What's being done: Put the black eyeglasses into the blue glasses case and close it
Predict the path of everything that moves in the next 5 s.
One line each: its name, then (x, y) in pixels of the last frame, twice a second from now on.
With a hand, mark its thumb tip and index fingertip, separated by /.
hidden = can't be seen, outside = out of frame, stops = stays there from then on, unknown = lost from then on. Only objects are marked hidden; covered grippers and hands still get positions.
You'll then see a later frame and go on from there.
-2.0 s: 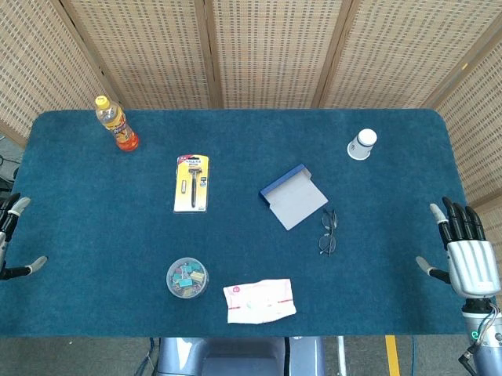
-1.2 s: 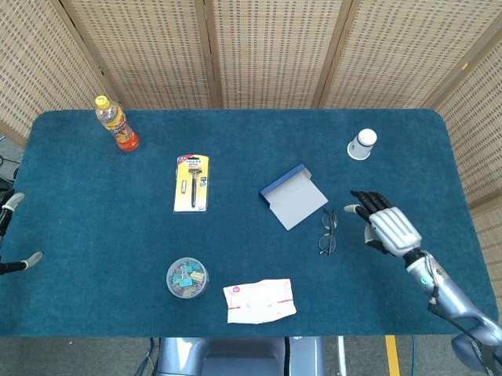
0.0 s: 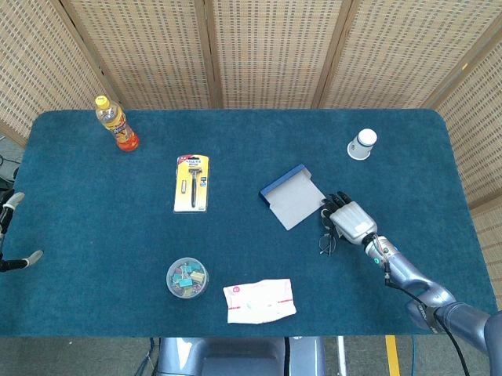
black eyeglasses: (328, 232) (339, 227) (341, 227) (341, 227) (341, 227) (341, 227) (340, 226) (333, 219) (312, 204) (298, 208) (296, 200)
right robot hand: (331, 227)/(322, 212) (356, 226)/(349, 215) (367, 234)/(358, 212) (349, 231)/(343, 210) (344, 230)/(337, 215) (343, 230)/(336, 217) (341, 227)/(337, 218) (334, 222)/(329, 212) (312, 206)/(305, 196) (293, 209)/(286, 198) (292, 200)/(284, 188)

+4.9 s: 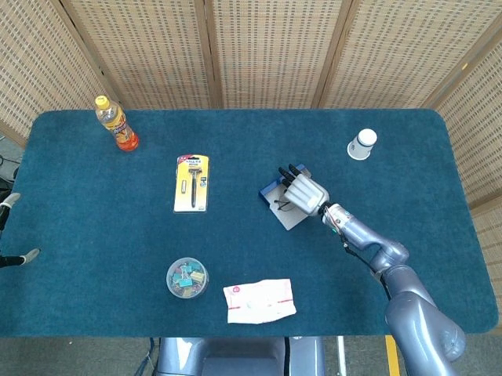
black eyeglasses: (296, 202) (295, 193) (295, 193) (295, 193) (297, 197) (307, 208) (311, 213) (312, 214) (312, 214) (311, 213) (309, 208)
blue glasses case: (293, 197) (293, 197) (293, 197) (293, 197) (295, 199) (304, 208) (307, 213) stops
left robot hand: (39, 250)/(20, 194) (38, 250)/(19, 194) (39, 251)/(21, 195) (38, 250)/(20, 194) (40, 249)/(22, 195) (45, 251)/(29, 196) (49, 253)/(34, 197) (51, 254)/(37, 197) stops
right robot hand: (293, 201)/(285, 190) (289, 193)/(282, 181) (288, 191)/(278, 176) (279, 176)/(270, 162) (286, 184)/(278, 171) (307, 190)/(298, 174) (327, 201)/(306, 158) (337, 227)/(320, 182) (329, 234)/(307, 191) (328, 231)/(307, 189) (329, 221)/(309, 176)

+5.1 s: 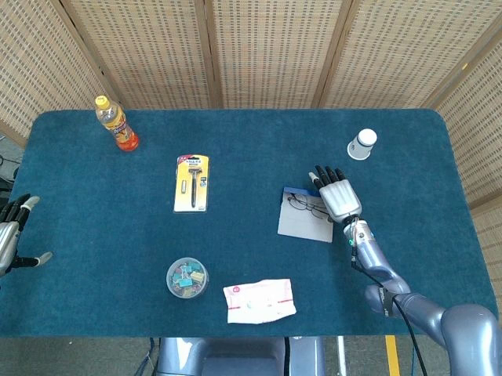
black eyeglasses: (309, 207) (309, 204) (311, 204) (311, 204) (311, 204) (311, 204) (311, 201) (311, 196) (311, 193) (311, 207) (313, 228)
blue glasses case: (308, 214) (308, 214) (308, 214) (308, 214) (308, 214) (308, 214) (308, 210) (309, 203) (309, 196) (311, 209) (314, 231)
right robot hand: (329, 219)/(310, 174) (326, 213)/(309, 167) (307, 240)/(290, 196) (301, 244)/(292, 217) (300, 242)/(291, 216) (301, 241)/(292, 216) (302, 237)/(294, 214) (305, 228)/(300, 208) (310, 217)/(305, 199) (317, 223)/(311, 207) (323, 239)/(315, 225)

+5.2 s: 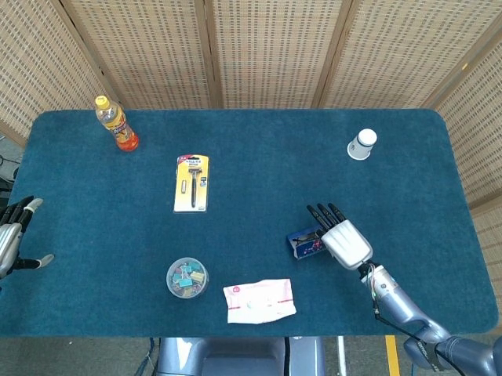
blue glasses case: (315, 239) (317, 239) (316, 239) (316, 240) (316, 240) (316, 240) (319, 242) (324, 245) stops
right robot hand: (325, 245)/(317, 233) (322, 239)/(313, 226) (319, 237)/(310, 224) (316, 236)/(293, 204) (329, 246)/(301, 207) (347, 259)/(310, 223) (338, 255)/(307, 227) (337, 256)/(307, 226) (342, 256)/(309, 219) (368, 252)/(351, 206) (401, 252)/(408, 198)

